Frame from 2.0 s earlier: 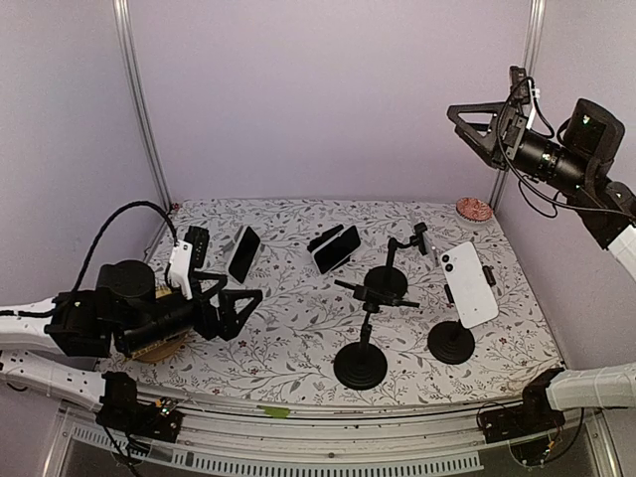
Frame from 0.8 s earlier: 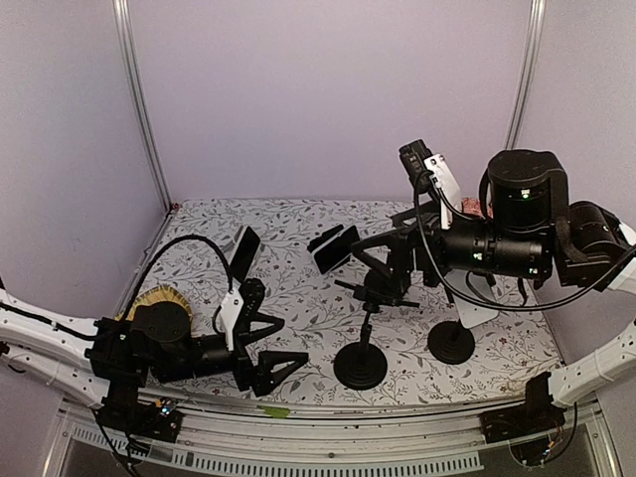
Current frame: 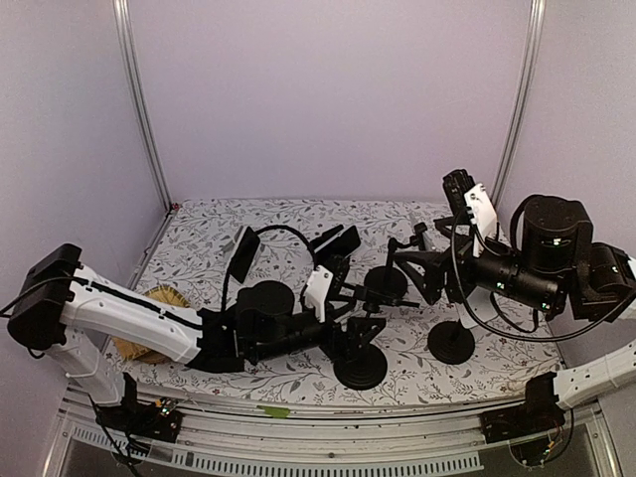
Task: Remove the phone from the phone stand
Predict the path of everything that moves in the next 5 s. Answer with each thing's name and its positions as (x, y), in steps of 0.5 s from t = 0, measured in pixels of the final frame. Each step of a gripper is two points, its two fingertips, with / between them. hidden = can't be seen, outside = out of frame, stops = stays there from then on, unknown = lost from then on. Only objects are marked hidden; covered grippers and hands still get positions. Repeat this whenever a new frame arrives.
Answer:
black phone: (377, 294) (377, 294) (374, 289) (351, 290) (296, 287) (280, 293) (279, 295) stops
black round-base clamp stand: (363, 343) (363, 343) (360, 340) (341, 338) (285, 335) (267, 338) (264, 340) (262, 342) (261, 342) (261, 340) (262, 336)
robot's left gripper: (355, 301)/(383, 321) (368, 294)/(391, 305) (371, 290)/(386, 296) (354, 293)/(367, 299) (285, 287)/(298, 294) (270, 296)/(283, 303) (271, 297)/(284, 304) (269, 296)/(282, 303) (268, 296)/(281, 304) (267, 293)/(279, 300) (264, 294)/(276, 301)
robot's right gripper: (395, 256)/(434, 225) (399, 266)/(437, 233) (405, 275)/(441, 240) (385, 297)/(416, 254) (350, 306)/(378, 251) (303, 341)/(322, 286) (289, 319)/(302, 288) (285, 298)/(288, 291) (284, 299)/(285, 296) (293, 304)/(294, 300) (285, 327)/(308, 279)

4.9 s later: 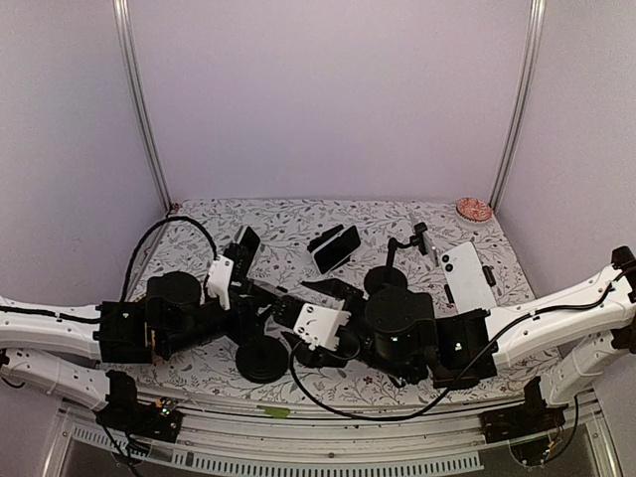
black phone: (274, 294) (275, 295) (275, 295) (275, 297) (278, 299) (280, 299) (281, 298) (303, 293) (330, 281) (339, 281) (317, 314)
black round-base clamp stand: (261, 336) (264, 338) (264, 338) (253, 345) (253, 347) (253, 347) (251, 347) (252, 333) (245, 304) (215, 258) (184, 231)
robot's left gripper: (264, 294)/(277, 301) (266, 296)/(278, 303) (264, 294)/(276, 301) (262, 296)/(273, 303) (262, 297)/(273, 303) (262, 297)/(273, 303) (261, 298)/(273, 304) (252, 290)/(264, 294) (234, 270)/(248, 273) (196, 202)/(210, 200) (168, 187)/(180, 183)
robot's right gripper: (285, 328)/(306, 283) (293, 314)/(311, 279) (286, 312)/(294, 296) (282, 305)/(285, 298) (283, 306)/(285, 303) (300, 311)/(302, 308) (301, 313)/(302, 309) (313, 312)/(315, 308) (354, 294)/(356, 292) (350, 281)/(352, 279) (328, 316)/(330, 314)

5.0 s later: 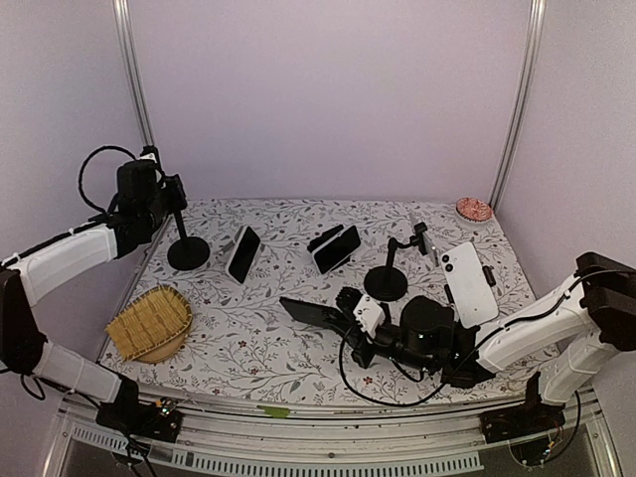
black phone: (316, 315) (315, 330) (316, 336) (305, 342) (270, 344) (258, 348) (251, 353) (249, 358) stops
black round-base clamp stand: (184, 232) (195, 244) stops
robot's left gripper: (168, 189)/(180, 185) (179, 203)/(190, 200) (173, 210)/(192, 202) (158, 204)/(187, 191) (142, 215)/(174, 200) (168, 266)/(192, 261) (191, 288)/(214, 290) (190, 288)/(214, 290) (191, 289)/(215, 291) stops
robot's right gripper: (328, 317)/(329, 315) (329, 332)/(330, 329) (330, 337)/(332, 335) (322, 347)/(323, 345) (278, 339)/(280, 338) (255, 350)/(257, 350) (251, 348)/(257, 351) (261, 356)/(272, 363) (264, 357)/(275, 364) (279, 359)/(291, 366) (272, 336)/(301, 341)

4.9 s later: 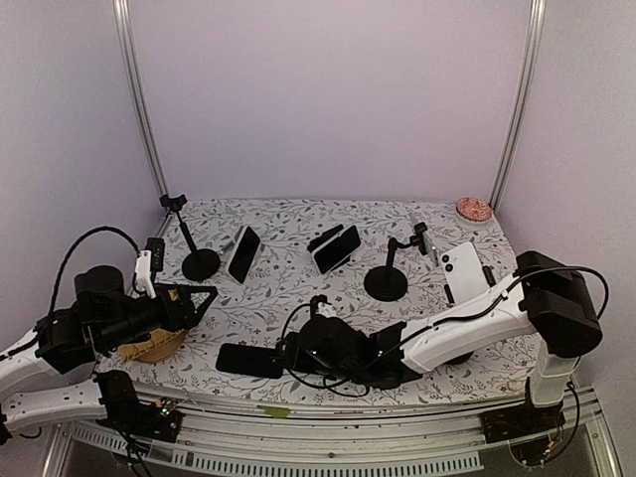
robot's left gripper: (193, 291)/(218, 293) (191, 288)/(221, 288) (198, 285)/(231, 286) (200, 289)/(236, 293) (203, 281)/(231, 284) (214, 269)/(232, 270) (223, 268)/(235, 269) (225, 267)/(236, 268) (229, 268)/(234, 269) (232, 268)/(235, 268) (236, 254)/(239, 254)
robot's right gripper: (278, 345)/(303, 350) (245, 261)/(295, 255) (305, 131)/(361, 124) (353, 137)/(400, 131) (350, 156)/(394, 145) (361, 153)/(404, 143) (356, 157)/(398, 146) stops

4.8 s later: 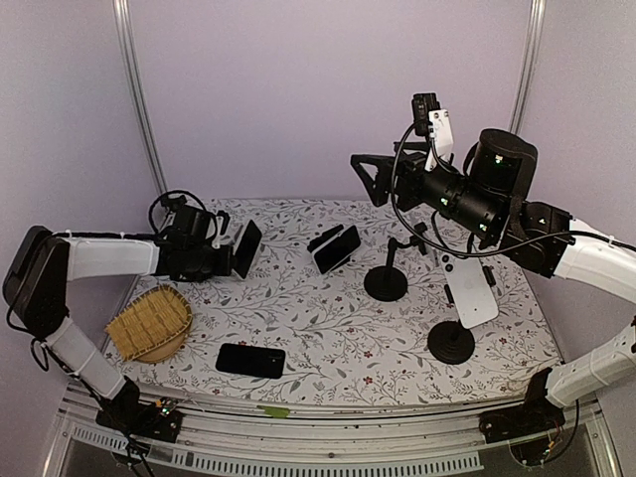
white-edged phone: (245, 249) (269, 259) (293, 268) (312, 286) (323, 317) (333, 345) (338, 355) stops
robot's left gripper: (233, 262)/(235, 262) (247, 249)/(250, 249) (275, 273)/(278, 274) (292, 299)/(295, 299) (303, 336)/(306, 337) (314, 361)/(317, 361) (318, 370)/(321, 370) (312, 364)/(322, 366) (301, 359)/(318, 363) (286, 329)/(318, 338) (279, 279)/(315, 290)
robot's right gripper: (353, 159)/(395, 147) (353, 159)/(394, 147) (355, 158)/(396, 147) (357, 161)/(398, 151) (358, 158)/(399, 148) (359, 160)/(399, 150) (359, 159)/(399, 150) (346, 170)/(387, 159) (347, 164)/(389, 153) stops

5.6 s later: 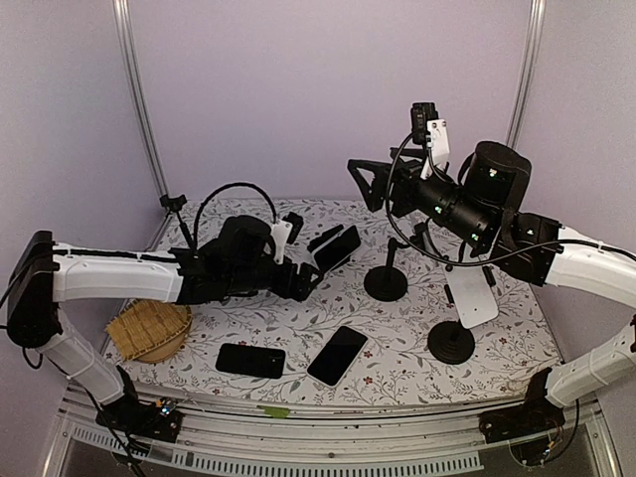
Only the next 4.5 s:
silver-edged phone: (336, 249) (336, 249) (336, 249) (336, 249) (336, 249) (336, 249) (337, 249) (340, 250) (343, 241) (324, 255)
robot's left gripper: (290, 263)/(321, 276) (297, 241)/(317, 249) (304, 244)/(321, 250) (308, 248)/(321, 253) (313, 246)/(322, 250) (314, 251)/(322, 255) (319, 254)/(322, 255) (323, 254)/(325, 256) (332, 247)/(334, 249) (301, 265)/(304, 266)
robot's right gripper: (350, 164)/(391, 152) (352, 168)/(393, 156) (368, 170)/(411, 159) (396, 155)/(437, 150) (398, 156)/(437, 153) stops

